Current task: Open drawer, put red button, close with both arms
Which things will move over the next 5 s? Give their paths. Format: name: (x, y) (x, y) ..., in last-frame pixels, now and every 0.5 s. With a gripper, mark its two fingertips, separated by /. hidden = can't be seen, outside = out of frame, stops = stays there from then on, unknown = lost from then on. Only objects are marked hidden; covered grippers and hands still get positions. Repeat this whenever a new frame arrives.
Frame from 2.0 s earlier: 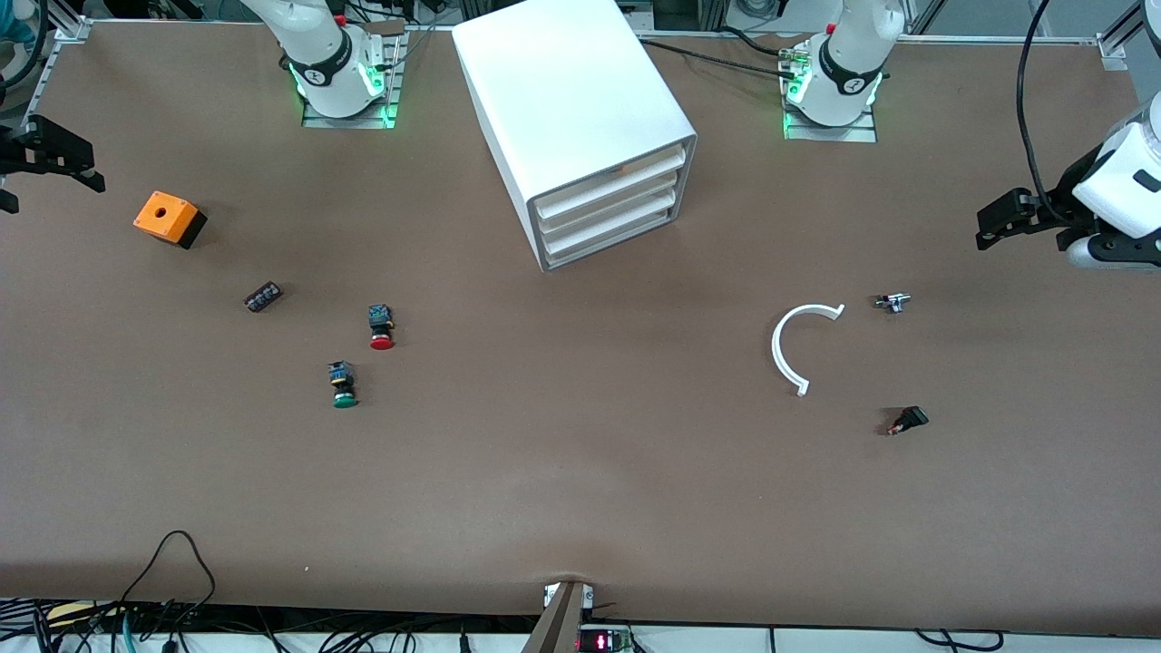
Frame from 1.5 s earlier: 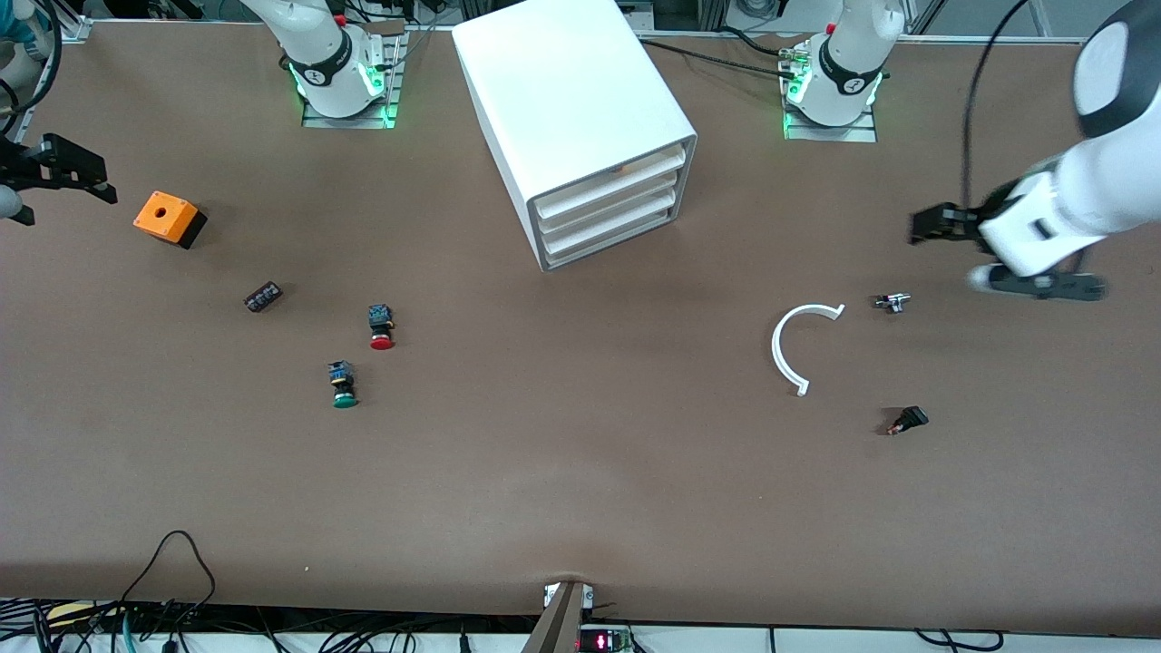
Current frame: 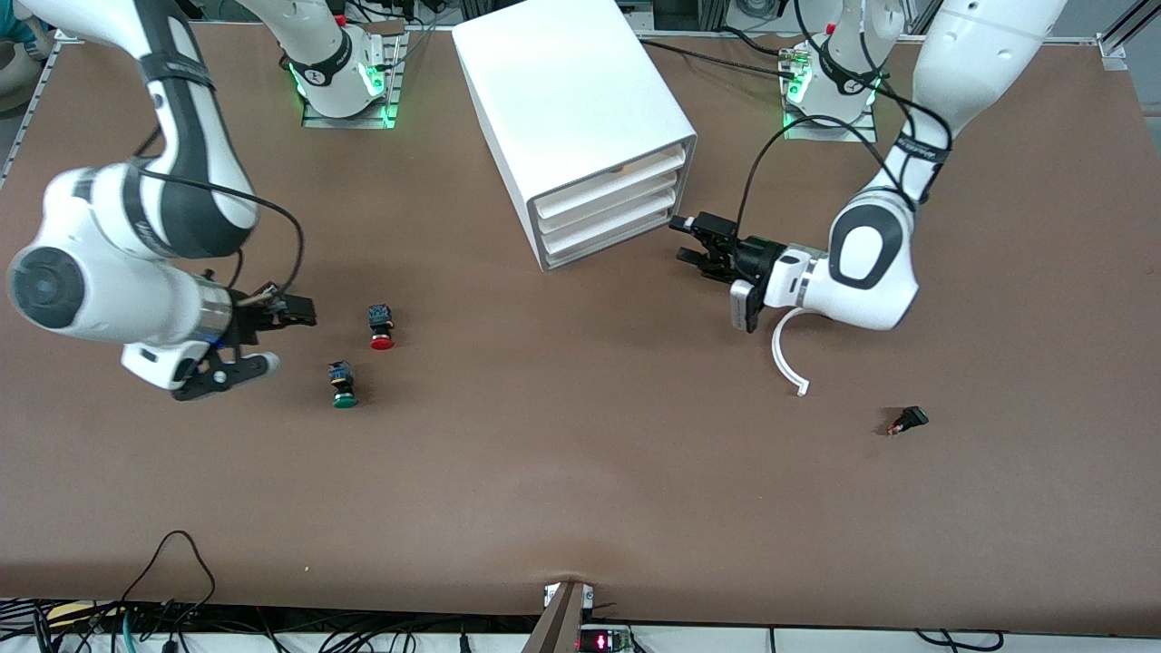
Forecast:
red push button: (381, 326) (381, 326) (381, 326) (381, 326) (381, 326) (381, 326) (381, 326) (381, 327) (381, 328) (376, 338) (364, 358)
white drawer: (597, 176) (597, 176) (597, 176) (597, 176) (598, 177) (601, 184) (612, 203) (622, 220) (625, 226) stops
robot's left gripper: (672, 224)/(679, 253) (632, 214)/(630, 233) (625, 206)/(622, 220) (615, 198)/(613, 209) (611, 200)/(610, 204) (615, 214)/(615, 218) (631, 242)/(631, 246) (644, 259)/(645, 263) (647, 264)/(647, 268) (663, 273)/(669, 290) (680, 265)/(700, 286)
robot's right gripper: (254, 337)/(308, 320) (326, 344)/(378, 333) (337, 360)/(386, 351) (336, 340)/(384, 331) (350, 322)/(396, 312) (354, 321)/(398, 308) (356, 324)/(398, 310) (361, 320)/(393, 310) (368, 319)/(387, 313) (363, 331)/(383, 324) (350, 357)/(373, 349)

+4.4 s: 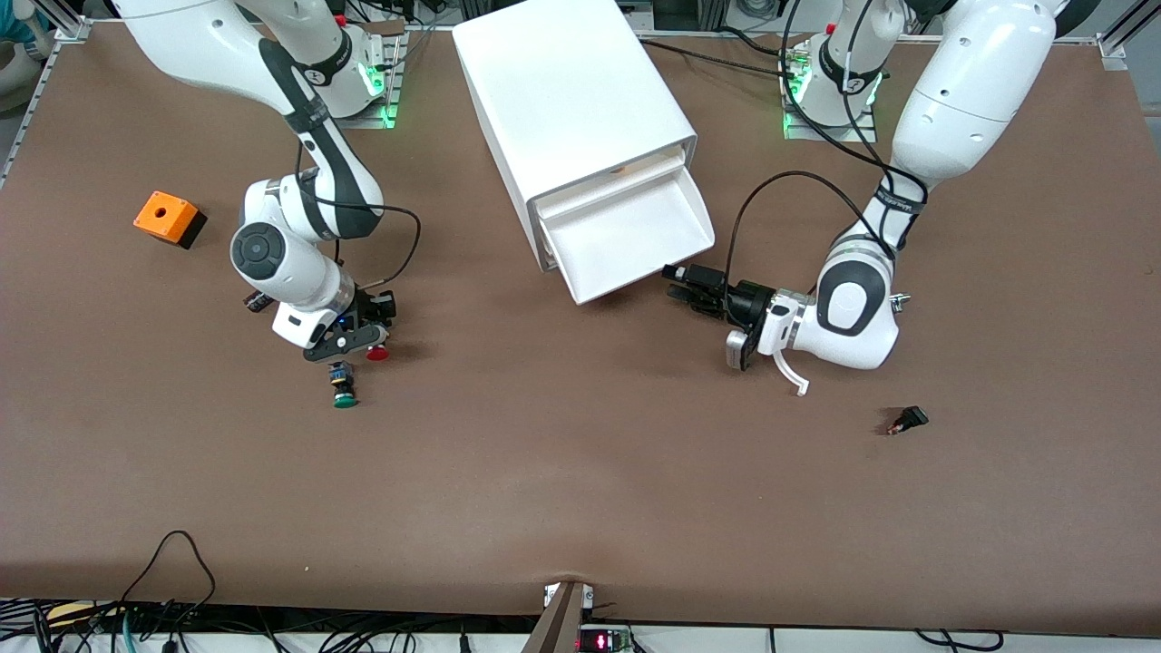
red push button: (377, 336) (366, 356) (402, 351) (486, 303) (556, 267) (608, 249) (621, 236) (628, 240) (635, 252) stops
robot's left gripper: (661, 272)/(666, 288) (676, 266)/(693, 286) (742, 268)/(784, 293) (848, 282)/(908, 308) (967, 295)/(1053, 316) (1021, 298)/(1107, 297) (1006, 265)/(1085, 261) (972, 250)/(1049, 250) (920, 258)/(994, 262) stops
robot's right gripper: (365, 329)/(384, 322) (352, 355)/(375, 347) (372, 353)/(396, 338) (465, 318)/(482, 296) (530, 273)/(539, 250) (586, 266)/(587, 243) (601, 258)/(595, 236) (613, 260)/(606, 240) (619, 271)/(611, 251) (622, 274)/(611, 244) (627, 276)/(610, 230)

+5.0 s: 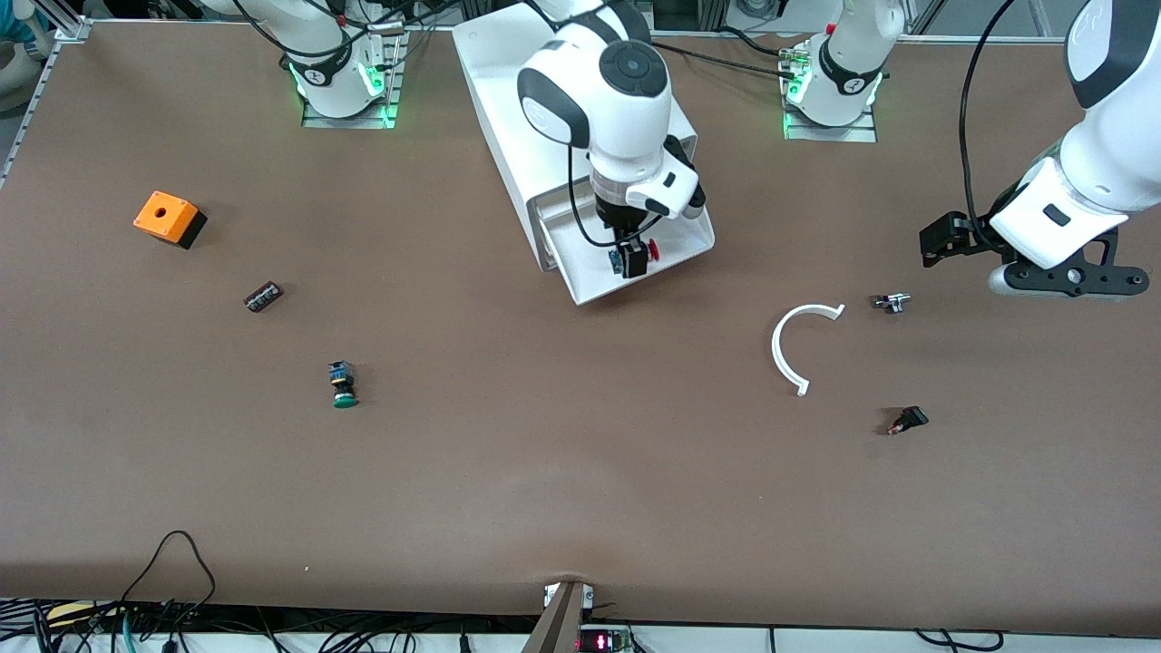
red push button: (633, 256) (633, 256) (633, 256) (633, 256) (633, 256) (631, 252) (620, 231) (611, 213) (608, 210) stops
white drawer: (626, 229) (626, 229) (626, 229) (626, 229) (626, 229) (624, 224) (613, 203) (604, 186) (601, 182) stops
robot's left gripper: (927, 260)/(1000, 264) (923, 256)/(995, 258) (887, 271)/(950, 263) (745, 319)/(798, 303) (669, 308)/(717, 288) (634, 288)/(681, 270) (612, 262)/(658, 245) (604, 244)/(649, 228) (597, 235)/(643, 220) (596, 233)/(641, 218) (626, 270)/(673, 253)
robot's right gripper: (627, 276)/(610, 230) (596, 262)/(587, 209) (518, 261)/(538, 199) (425, 304)/(479, 248) (274, 353)/(339, 315) (146, 329)/(210, 308) (60, 309)/(134, 294) (14, 271)/(96, 255) (29, 268)/(107, 251) (3, 241)/(86, 224) (10, 240)/(93, 224)

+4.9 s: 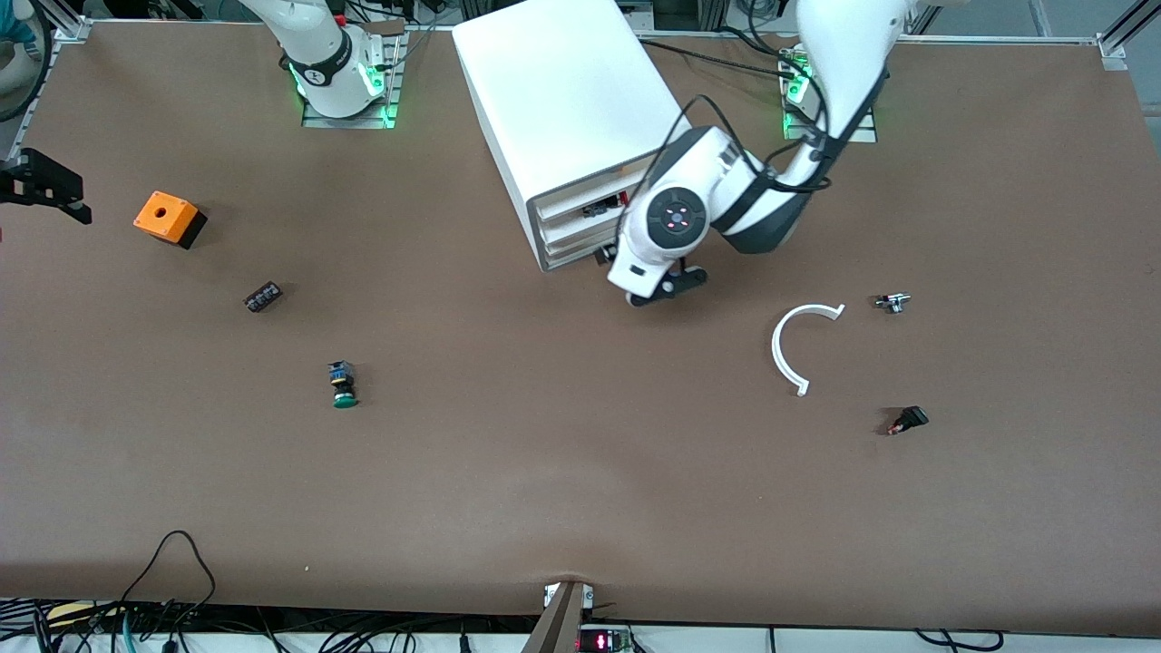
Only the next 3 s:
robot's left gripper: (610, 253)/(656, 237) (679, 285)/(732, 267) (790, 293)/(853, 287) (879, 257)/(952, 260) (947, 246)/(1021, 255) (917, 244)/(989, 251) (915, 244)/(987, 250)
robot's right gripper: (2, 235)/(86, 219) (15, 220)/(96, 204) (31, 221)/(108, 203) (31, 220)/(108, 202) (24, 208)/(102, 190) (39, 211)/(114, 191) (38, 210)/(113, 190)

